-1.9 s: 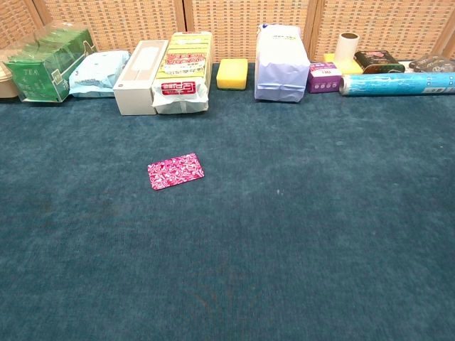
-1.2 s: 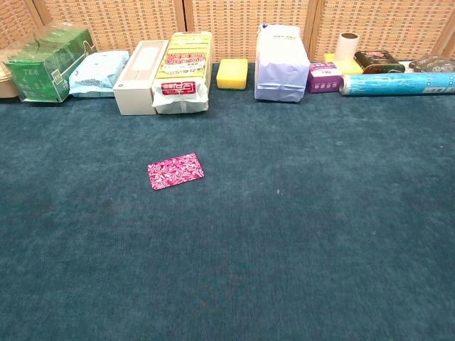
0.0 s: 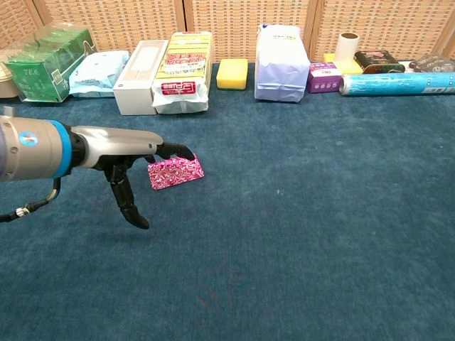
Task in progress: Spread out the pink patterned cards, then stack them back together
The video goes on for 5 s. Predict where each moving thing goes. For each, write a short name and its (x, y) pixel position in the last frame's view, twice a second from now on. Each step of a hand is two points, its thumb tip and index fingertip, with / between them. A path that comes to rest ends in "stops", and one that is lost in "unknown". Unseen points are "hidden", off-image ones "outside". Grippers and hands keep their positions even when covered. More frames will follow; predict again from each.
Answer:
pink patterned card: (176, 171) (174, 173) (160, 192) (145, 204) (136, 222) (134, 226) stops
pink patterned card: hidden (176, 172) (174, 175) (174, 176) (174, 176) (174, 176) (174, 176) (172, 176) (158, 175) (123, 169) (85, 165)
five-fingered robot hand: (148, 227)/(193, 158) (150, 237)/(193, 171) (124, 262)/(180, 193) (98, 285)/(166, 210) (75, 310)/(158, 227) (104, 277)/(175, 197) (143, 243)/(193, 172) (148, 240)/(192, 174) (126, 238)/(170, 175) (93, 230)/(136, 170) (57, 222)/(99, 165)

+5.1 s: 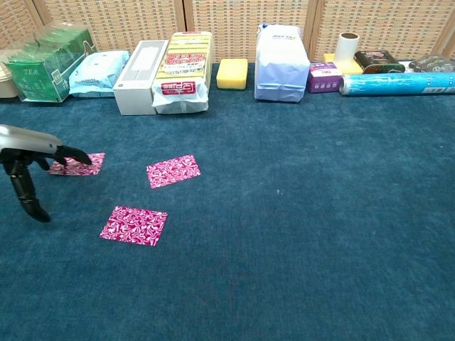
pink patterned card: (77, 164) (79, 162) (79, 162) (79, 162) (79, 162) (79, 162) (79, 162) (79, 162) (79, 163) (80, 163) (96, 161)
five-fingered robot hand: (49, 220)/(91, 163) (31, 195)/(76, 135) (36, 178)/(66, 114) (44, 172)/(65, 112) (61, 173)/(78, 122) (70, 174)/(84, 130) (75, 177)/(87, 136) (76, 179)/(85, 149) (73, 178)/(81, 152) (73, 175)/(80, 151) (85, 175)/(95, 150)

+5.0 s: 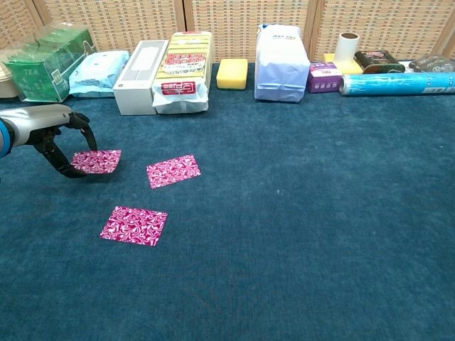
pink patterned card: (96, 161) (124, 194) (130, 211) (132, 220) (133, 222) (137, 225) (133, 228) stops
five-fingered robot hand: (85, 175)/(95, 150) (112, 208)/(126, 179) (115, 227)/(133, 194) (119, 236)/(135, 204) (120, 238)/(135, 207) (125, 240)/(139, 208) (123, 240)/(136, 204) (128, 220)/(141, 183) (148, 185)/(151, 151) (160, 182)/(159, 149) (167, 188)/(164, 155)

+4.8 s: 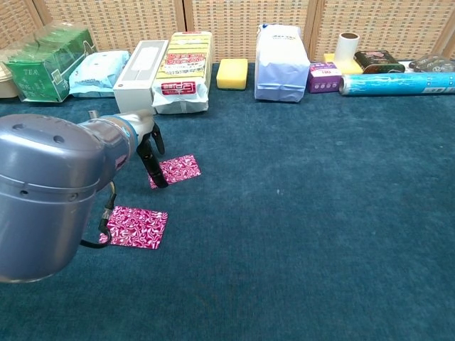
pink patterned card: (173, 171) (173, 171) (173, 171) (173, 172) (173, 168) (155, 158) (135, 161) (118, 203) (122, 219) (125, 222) (126, 221)
five-fingered robot hand: (166, 186)/(162, 153) (170, 190)/(166, 157) (168, 188)/(165, 158) (166, 186)/(164, 160) (165, 181)/(165, 156) (146, 171)/(152, 146) (124, 174)/(136, 148) (103, 216)/(121, 187) (107, 233)/(124, 204) (111, 236)/(125, 206) (114, 236)/(125, 206)

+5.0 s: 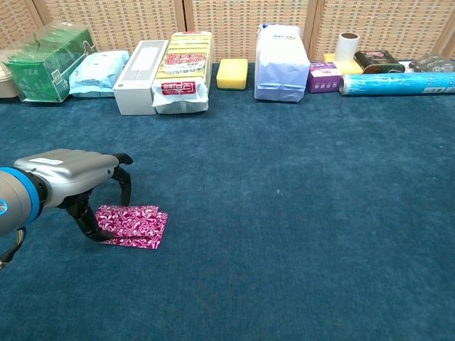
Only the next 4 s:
pink patterned card: (126, 221) (129, 221) (130, 221) (130, 221) (131, 222) (134, 225) stops
five-fingered robot hand: (114, 236)/(125, 206) (112, 239)/(129, 202) (112, 240)/(131, 200) (106, 236)/(125, 197) (106, 238)/(124, 199) (113, 245)/(131, 206) (115, 234)/(134, 192) (66, 185)/(90, 108) outside

